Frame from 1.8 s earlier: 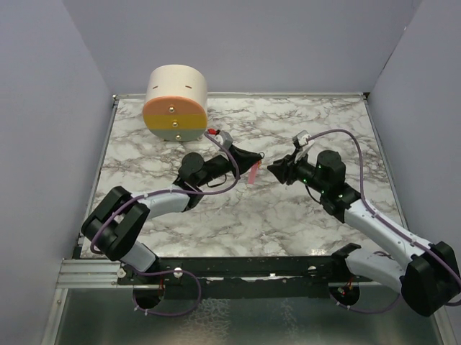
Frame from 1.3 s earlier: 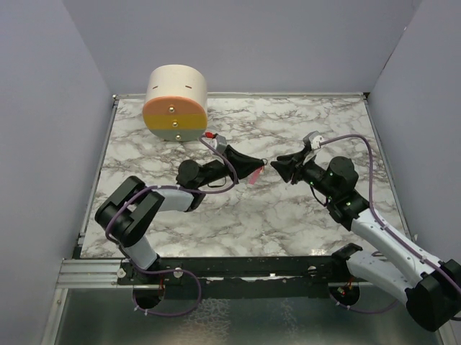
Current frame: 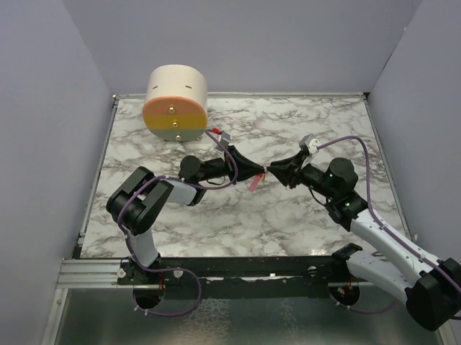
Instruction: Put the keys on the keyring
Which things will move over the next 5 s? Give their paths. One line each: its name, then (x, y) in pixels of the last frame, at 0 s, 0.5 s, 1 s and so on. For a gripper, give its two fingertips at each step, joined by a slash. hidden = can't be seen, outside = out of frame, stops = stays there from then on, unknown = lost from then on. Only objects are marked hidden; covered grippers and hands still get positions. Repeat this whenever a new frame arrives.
keyring with pink strap: (256, 180) (256, 181) (256, 182) (259, 179) (261, 173) (261, 169) (260, 165) (260, 165) (260, 166) (260, 167) (257, 157)
yellow-capped key: (263, 178) (263, 179) (263, 180) (266, 178) (267, 174) (266, 170) (264, 167) (264, 167) (264, 167) (264, 168) (264, 160)
robot's left gripper: (264, 168)/(264, 169) (265, 170)/(265, 170) (265, 171)/(265, 171) (258, 158)/(259, 165) (248, 151)/(254, 161) (243, 152)/(263, 168) (248, 156)/(269, 173) (252, 154)/(274, 171) (252, 151)/(275, 166) (252, 148)/(276, 162) (247, 146)/(272, 158)
robot's right gripper: (267, 167)/(270, 164) (266, 169)/(268, 167) (266, 170)/(266, 169) (269, 169)/(270, 168) (268, 161)/(269, 160) stops

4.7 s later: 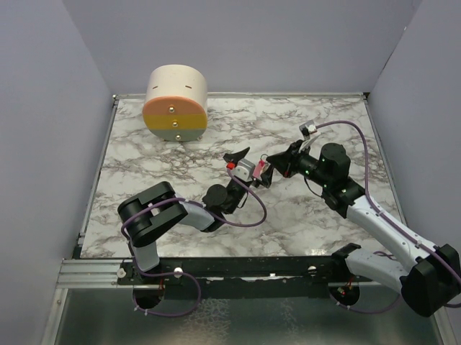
keyring with pink strap: (259, 167) (255, 150) (265, 160) (269, 163) (267, 166) (266, 165) (266, 166) (266, 168) (265, 170) (268, 168) (270, 174)
yellow-capped key: (264, 168) (264, 155) (263, 167) (262, 167) (263, 173) (262, 173) (263, 173) (263, 176) (263, 178) (264, 176) (266, 180)
robot's left gripper: (250, 147)/(275, 160) (242, 145)/(267, 157) (233, 139)/(259, 149) (229, 144)/(255, 154) (230, 151)/(254, 164) (238, 156)/(260, 172) (247, 155)/(265, 175) (249, 162)/(265, 182) (251, 157)/(268, 177) (247, 153)/(265, 172) (247, 148)/(265, 167)
robot's right gripper: (267, 158)/(268, 158) (269, 159)/(270, 159) (270, 164)/(270, 164) (269, 162)/(270, 161) (268, 168)/(269, 167) (268, 166)/(268, 166) (267, 167)/(268, 166) (268, 170)/(268, 169) (268, 172)/(268, 172) (269, 174)/(269, 174) (270, 177)/(270, 176)

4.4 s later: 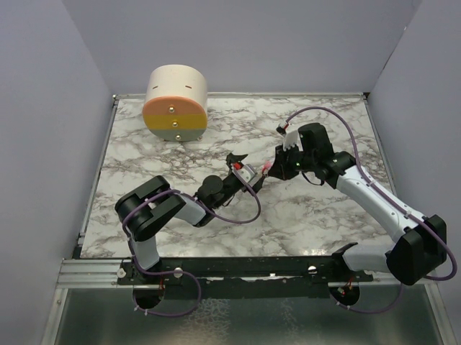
keyring with pink strap: (267, 167) (269, 173) (271, 179) (272, 182) (270, 180) (268, 179) (267, 178) (267, 178) (267, 178) (265, 176) (261, 171)
yellow-capped key: (264, 175) (266, 180) (268, 184) (266, 189) (265, 185) (264, 183) (263, 182) (262, 184) (263, 184) (262, 180) (258, 174)
robot's left gripper: (248, 154)/(266, 173) (247, 149)/(265, 167) (242, 145)/(262, 162) (226, 144)/(249, 157) (247, 157)/(263, 177) (261, 169)/(267, 181) (262, 168)/(265, 179) (266, 174)/(266, 175) (266, 173)/(266, 174) (263, 169)/(264, 170) (256, 167)/(256, 167)

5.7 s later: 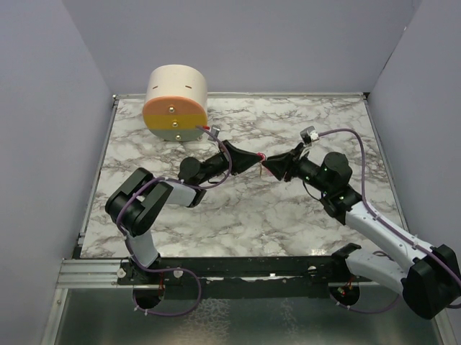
keyring with pink strap: (267, 165) (269, 167) (270, 166) (272, 169) (274, 171) (269, 169) (262, 167) (262, 165) (264, 165) (262, 163) (254, 181)
yellow-capped key: (261, 170) (261, 170) (262, 169) (265, 173) (266, 175) (261, 173) (255, 170) hidden hidden hidden (263, 188)
robot's left gripper: (261, 155)/(261, 156) (263, 157)/(263, 157) (263, 156)/(263, 156) (251, 157)/(254, 161) (247, 164)/(252, 169) (250, 169)/(256, 175) (262, 168)/(268, 175) (263, 167)/(266, 169) (260, 164)/(263, 166) (257, 160)/(260, 162) (253, 161)/(253, 161)
robot's right gripper: (263, 161)/(267, 158) (266, 158)/(268, 157) (267, 156)/(267, 156) (274, 149)/(274, 149) (268, 162)/(268, 162) (262, 161)/(263, 160) (256, 158)/(257, 158) (257, 158)/(257, 158) (261, 160)/(261, 160) (262, 159)/(263, 158) (266, 156)/(267, 156)

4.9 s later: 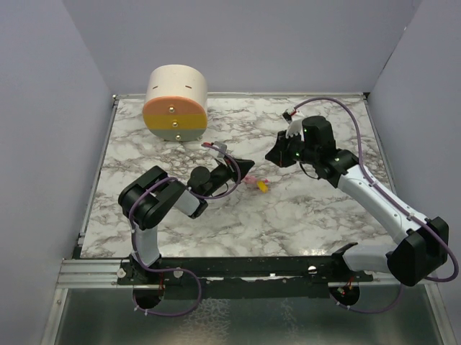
keyring with pink strap: (254, 180) (259, 186) (259, 186) (259, 186) (259, 186) (259, 186) (258, 187) (258, 165) (267, 148) (275, 147) (269, 149)
yellow-capped key: (262, 186) (273, 198) (273, 198) (273, 198) (273, 198) (273, 198) (270, 202) hidden (267, 165) (275, 169) (267, 168)
robot's left gripper: (253, 161)/(253, 161) (248, 159)/(253, 162) (233, 155)/(251, 163) (216, 153)/(236, 159) (209, 153)/(229, 158) (208, 153)/(228, 158) (207, 153)/(228, 158) (208, 153)/(228, 158) (211, 155)/(231, 161) (214, 154)/(232, 161) (225, 155)/(242, 165)
robot's right gripper: (266, 156)/(267, 156) (267, 164)/(271, 162) (264, 179)/(271, 177) (247, 184)/(257, 177) (244, 183)/(254, 175) (245, 188)/(254, 179) (250, 185)/(253, 182) (254, 159)/(256, 158) (264, 139)/(267, 138) (274, 139)/(277, 137) (266, 141)/(269, 139)

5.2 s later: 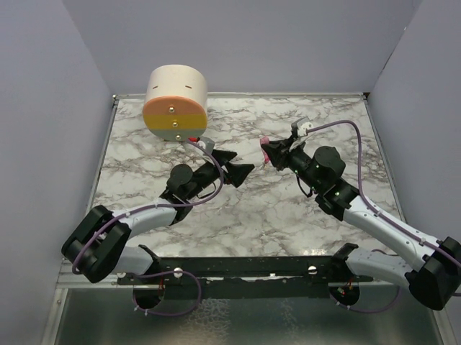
keyring with pink strap: (265, 150) (264, 151) (264, 151) (265, 152) (266, 152) (266, 152) (263, 153) (260, 155) (256, 157) (252, 161) (249, 160)
yellow-capped key: (263, 167) (264, 173) (262, 173) (268, 172) hidden hidden hidden hidden hidden (253, 174) (256, 176)
robot's left gripper: (237, 153)/(253, 164) (244, 152)/(261, 164) (246, 147)/(263, 159) (252, 152)/(269, 165) (256, 157)/(273, 171) (215, 152)/(238, 161) (210, 155)/(233, 162) (208, 154)/(232, 161) (204, 154)/(228, 160) (202, 154)/(226, 158) (200, 153)/(224, 157)
robot's right gripper: (262, 144)/(265, 142) (261, 145)/(263, 143) (261, 145)/(263, 144) (261, 146)/(263, 144) (260, 145)/(262, 143) (265, 144)/(268, 143) (257, 149)/(259, 148) (266, 145)/(268, 145) (255, 150)/(256, 150) (249, 158)/(251, 158) (247, 153)/(249, 152)

